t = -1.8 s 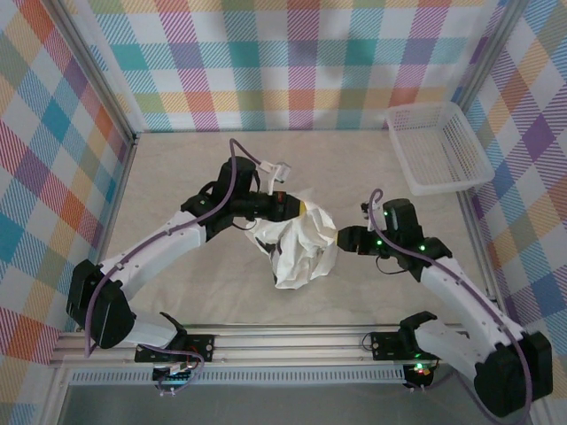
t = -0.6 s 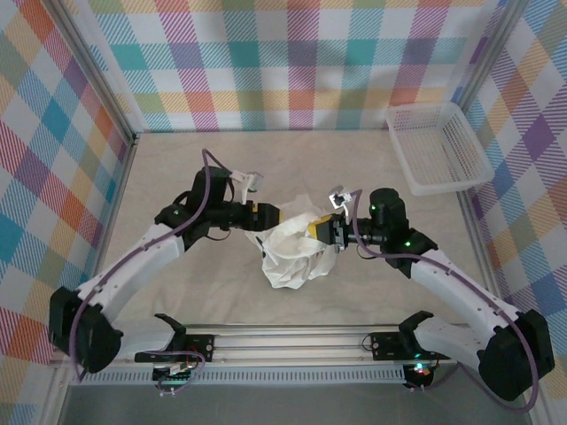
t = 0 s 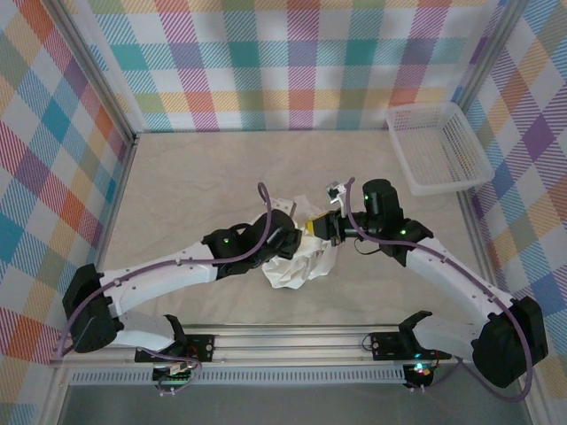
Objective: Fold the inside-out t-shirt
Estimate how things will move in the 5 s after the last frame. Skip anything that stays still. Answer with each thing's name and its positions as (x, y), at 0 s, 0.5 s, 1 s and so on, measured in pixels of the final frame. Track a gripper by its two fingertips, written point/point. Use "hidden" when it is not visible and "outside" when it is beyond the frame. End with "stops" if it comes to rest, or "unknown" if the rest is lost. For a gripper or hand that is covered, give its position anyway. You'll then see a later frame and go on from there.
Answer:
white t-shirt: (294, 242) (295, 242) (295, 243) (294, 242) (289, 241) (273, 249) (272, 249) (266, 245) (257, 238) stops
robot's left gripper: (283, 228)/(295, 231) (287, 222)/(301, 226) (301, 211)/(302, 211) (286, 219)/(287, 219) (237, 207)/(237, 207) (194, 221)/(215, 210) (286, 236)/(309, 243) (256, 203)/(256, 202) (256, 211)/(257, 211) (208, 216)/(211, 214) (233, 231)/(248, 227)
robot's right gripper: (307, 225)/(307, 225) (309, 223)/(309, 223) (314, 224)/(314, 224) (336, 226)/(341, 226) (299, 221)/(306, 219) (322, 209)/(343, 213) (330, 238)/(339, 240) (353, 237)/(353, 237) (296, 225)/(309, 225) (351, 229)/(351, 230) (297, 224)/(316, 217)

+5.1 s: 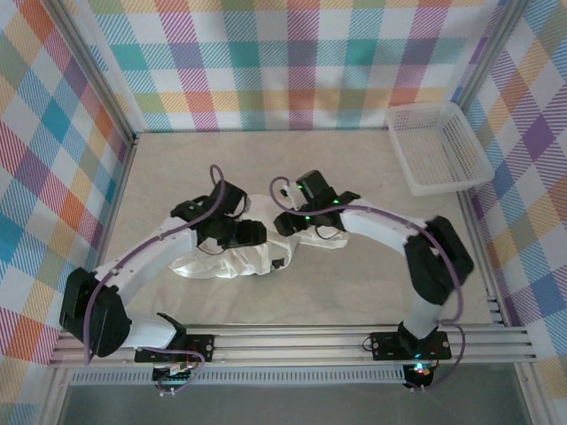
white t-shirt: (253, 237) (257, 241) (261, 245) (265, 249) (262, 248) (258, 246) (257, 245) (260, 247) stops
robot's left gripper: (242, 240)/(261, 238) (238, 265)/(238, 265) (226, 262)/(243, 258) (270, 235)/(290, 240) (279, 216)/(279, 216) (274, 198)/(275, 198) (265, 189)/(265, 188) (242, 202)/(255, 198) (263, 245)/(277, 248) (269, 248)/(272, 249) (270, 215)/(270, 215)
robot's right gripper: (280, 224)/(297, 215) (311, 195)/(311, 195) (326, 200)/(327, 200) (313, 218)/(328, 218) (296, 240)/(315, 242) (278, 238)/(295, 234) (273, 235)/(274, 235) (279, 245)/(279, 244) (287, 250)/(287, 250) (296, 248)/(297, 248) (307, 247)/(317, 245)

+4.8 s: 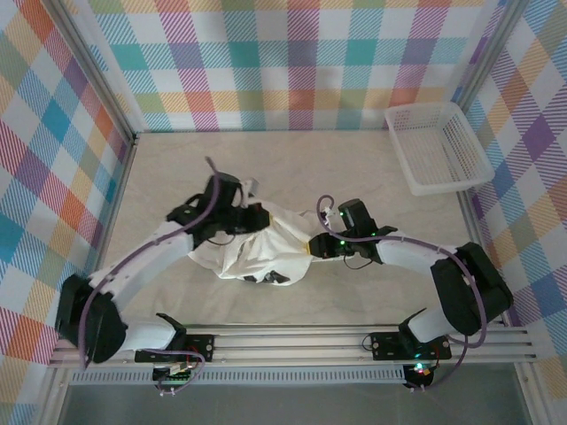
robot's left gripper: (270, 221)/(270, 221) (273, 218)/(273, 218) (241, 216)/(246, 215) (233, 233)/(245, 234) (266, 241)/(267, 242) (267, 209)/(267, 209) (275, 207)/(275, 207) (251, 197)/(257, 194) (246, 225)/(261, 221) (272, 205)/(272, 205) (275, 212)/(275, 212)
robot's right gripper: (309, 248)/(311, 248) (297, 234)/(313, 221) (273, 218)/(273, 218) (276, 217)/(276, 216) (276, 215)/(276, 214) (286, 214)/(295, 213) (272, 229)/(282, 217) (273, 225)/(273, 224) (275, 229)/(275, 229) (309, 236)/(318, 231) (297, 206)/(314, 210)

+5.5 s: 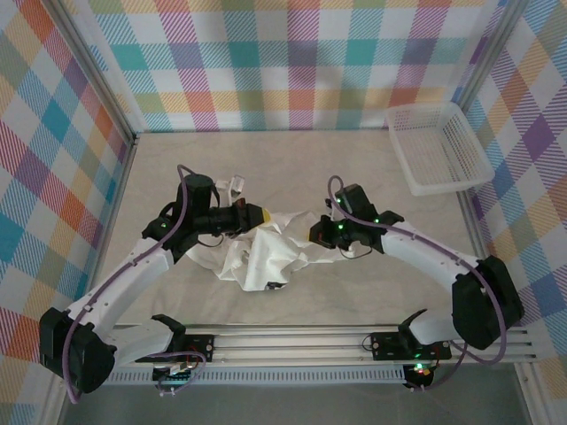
white t-shirt: (266, 246) (265, 250) (264, 251) (264, 251) (265, 251) (266, 251) (267, 251) (268, 251) (268, 250) (273, 244) (285, 229)
robot's left gripper: (269, 218)/(269, 217) (237, 227)/(248, 222) (264, 232)/(287, 238) (248, 225)/(266, 231) (244, 217)/(244, 217) (267, 215)/(281, 218) (229, 202)/(247, 204) (228, 212)/(246, 213) (228, 215)/(246, 215) (226, 220)/(244, 220) (233, 263)/(256, 256)
robot's right gripper: (309, 238)/(310, 238) (307, 241)/(307, 241) (291, 254)/(291, 254) (297, 248)/(297, 248) (313, 250)/(313, 250) (325, 251)/(340, 249) (276, 221)/(291, 212) (267, 217)/(274, 213) (273, 221)/(275, 220) (276, 207)/(276, 207) (300, 184)/(300, 184)

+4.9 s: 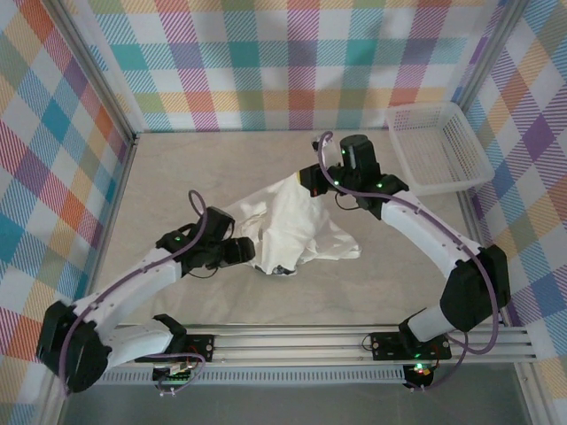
white t-shirt: (285, 228) (283, 232) (281, 237) (281, 237) (281, 237) (269, 219) (255, 196) (240, 173) (260, 184) (289, 203) (298, 206)
robot's left gripper: (227, 257)/(249, 251) (237, 248)/(237, 248) (235, 230)/(247, 225) (247, 234)/(264, 229) (244, 235)/(262, 229) (243, 245)/(262, 238) (215, 144)/(215, 144) (235, 55)/(235, 55) (280, 128)/(299, 125) (214, 247)/(229, 240) (224, 277)/(233, 269)
robot's right gripper: (298, 174)/(299, 174) (314, 204)/(316, 203) (319, 247)/(329, 245) (313, 238)/(330, 232) (315, 250)/(324, 245) (317, 238)/(317, 238) (324, 193)/(325, 193) (309, 191)/(309, 190) (379, 183)/(379, 183) (368, 201)/(369, 201) (361, 201)/(362, 201)

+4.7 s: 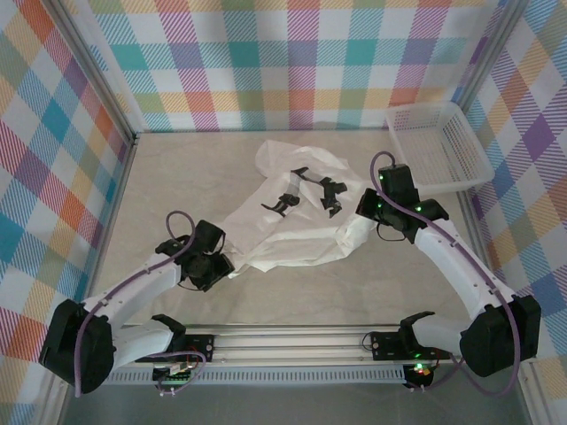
white t-shirt: (300, 211) (297, 203) (295, 157) (332, 195) (328, 216) (323, 238) (321, 251) (321, 251) (321, 251) (299, 200) (298, 129)
robot's left gripper: (216, 280)/(228, 271) (228, 269)/(229, 269) (150, 127)/(150, 127) (159, 126)/(159, 126) (211, 200)/(211, 200) (226, 195)/(226, 195) (214, 205)/(219, 201) (216, 204)/(222, 199) (219, 203)/(223, 201) (202, 160)/(202, 160) (90, 62)/(90, 62)
robot's right gripper: (364, 203)/(364, 203) (362, 201)/(362, 201) (451, 108)/(452, 108) (471, 79)/(471, 79) (395, 135)/(396, 135) (372, 158)/(372, 158) (366, 155)/(367, 155) (366, 155)/(367, 155) (366, 155)/(367, 155) (374, 124)/(374, 124) (489, 34)/(489, 34)

